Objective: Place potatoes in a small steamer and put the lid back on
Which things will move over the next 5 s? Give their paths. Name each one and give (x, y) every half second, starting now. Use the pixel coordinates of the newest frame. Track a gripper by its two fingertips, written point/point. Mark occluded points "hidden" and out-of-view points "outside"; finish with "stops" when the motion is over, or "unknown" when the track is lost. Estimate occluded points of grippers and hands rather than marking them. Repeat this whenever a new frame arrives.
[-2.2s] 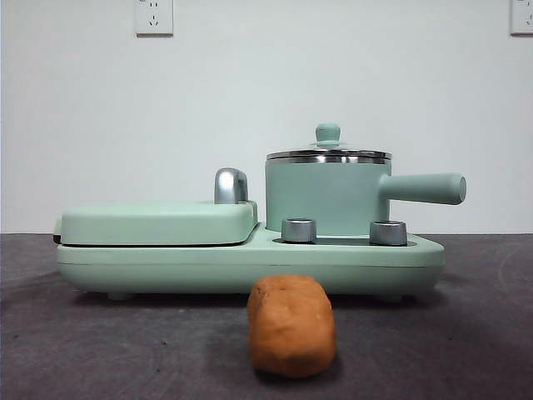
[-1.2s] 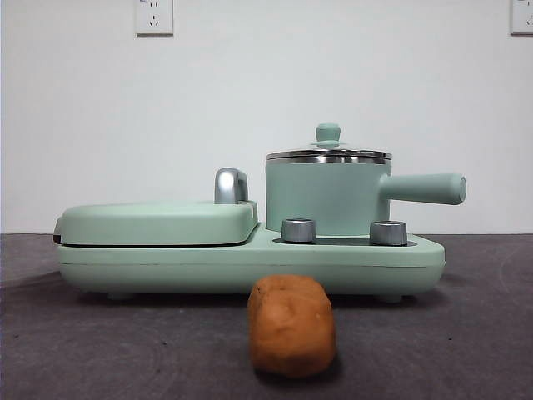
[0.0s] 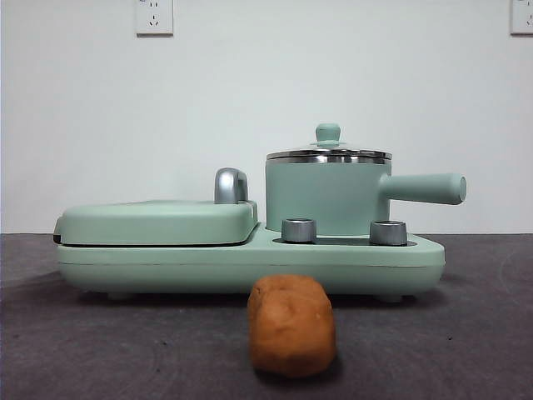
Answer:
glass lid with green knob: (328, 148) (328, 148) (328, 148) (328, 148) (328, 148) (328, 148) (328, 148) (325, 138) (298, 75) (231, 58) (181, 54)
left gripper: outside outside (289, 73)/(333, 52) (304, 122)/(349, 111) (314, 137)/(359, 131) (318, 141)/(351, 138) (320, 141)/(346, 139) (318, 130)/(341, 128) (290, 63)/(314, 58) (227, 45)/(249, 40) (176, 40)/(199, 38)
right gripper: outside outside outside outside outside outside outside outside outside (391, 9)/(453, 50) (283, 172)/(371, 208)

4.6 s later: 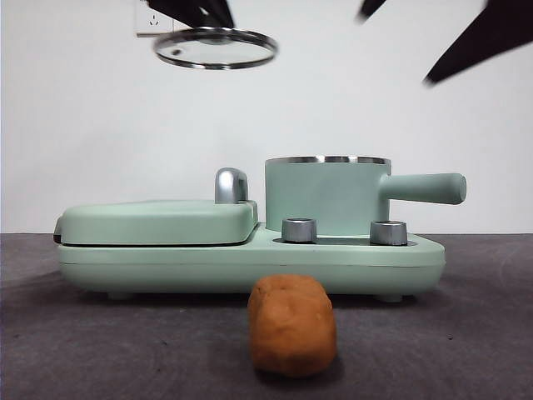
glass lid with green knob: (215, 46) (172, 57) (168, 58) (163, 58) (160, 59) (159, 60) (163, 60) (210, 52) (267, 53) (310, 99) (331, 136)
orange-brown potato: (291, 326) (291, 326) (292, 321) (308, 192) (325, 111) (338, 161) hidden hidden hidden hidden hidden
left gripper: (212, 33)/(233, 28) (166, 42)/(190, 40) (162, 41)/(186, 39) (158, 42)/(181, 40) (154, 43)/(178, 41) (153, 44)/(177, 41) (158, 44)/(181, 41) (202, 32)/(226, 28) (258, 33)/(283, 26) (301, 85)/(325, 80) (323, 127)/(347, 123)
right gripper: (360, 19)/(426, 82) (263, 214)/(356, 243) (240, 330)/(333, 323) (273, 195)/(340, 191) (303, 111)/(347, 109) (312, 154)/(355, 155) (307, 102)/(363, 115) outside outside outside outside

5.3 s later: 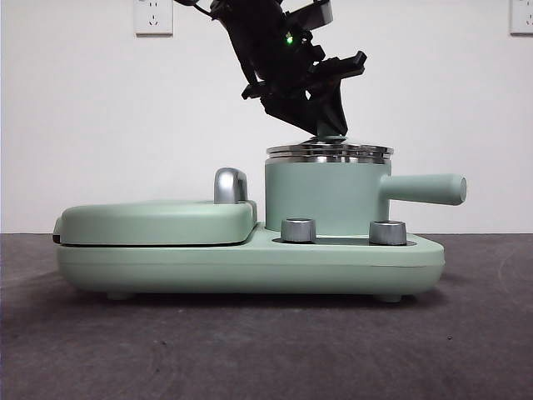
left gripper: (323, 137)/(346, 133) (321, 138)/(344, 135) (314, 140)/(337, 137) (319, 141)/(343, 139) (292, 104)/(332, 91) outside outside outside outside outside outside

